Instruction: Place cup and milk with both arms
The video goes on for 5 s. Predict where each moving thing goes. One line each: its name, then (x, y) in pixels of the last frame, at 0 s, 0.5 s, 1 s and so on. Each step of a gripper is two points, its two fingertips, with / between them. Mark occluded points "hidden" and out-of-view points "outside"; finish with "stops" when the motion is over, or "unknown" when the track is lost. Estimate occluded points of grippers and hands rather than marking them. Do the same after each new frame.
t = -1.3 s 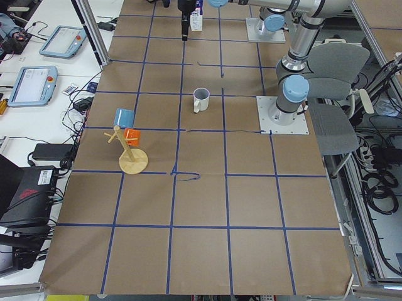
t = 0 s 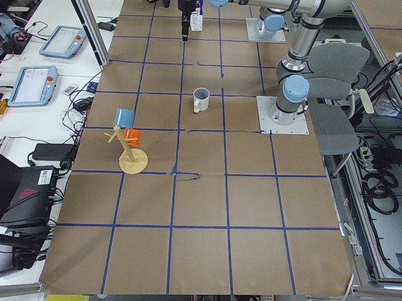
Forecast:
white mug: (201, 100) (201, 100) (201, 100) (201, 100) (201, 100) (201, 100) (198, 95) (194, 86) (195, 68) (199, 60) (201, 58)
left gripper: (185, 41)/(185, 38) (185, 46)/(185, 42) (186, 50)/(186, 47) (190, 66)/(190, 63) (196, 86)/(196, 82) (200, 92)/(200, 89) (198, 90)/(198, 87) (194, 79)/(194, 77) (195, 61)/(195, 59) (199, 53)/(199, 51) (202, 51)/(202, 49)

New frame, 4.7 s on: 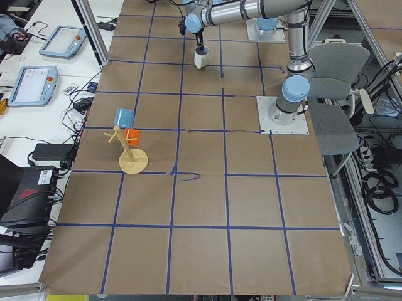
blue and white milk carton: hidden hidden hidden (190, 13) (190, 17) (190, 25) (194, 32) (194, 36) (195, 40) stops
left gripper: (201, 50)/(201, 48) (202, 52)/(202, 49) (198, 49)/(198, 46) (193, 45)/(193, 42) (190, 44)/(190, 41) (187, 44)/(187, 40) (182, 42)/(182, 39) stops
right gripper: outside outside outside outside outside (189, 10)/(189, 8) (194, 18)/(194, 15) (194, 22)/(194, 19) (194, 26)/(194, 22) outside outside

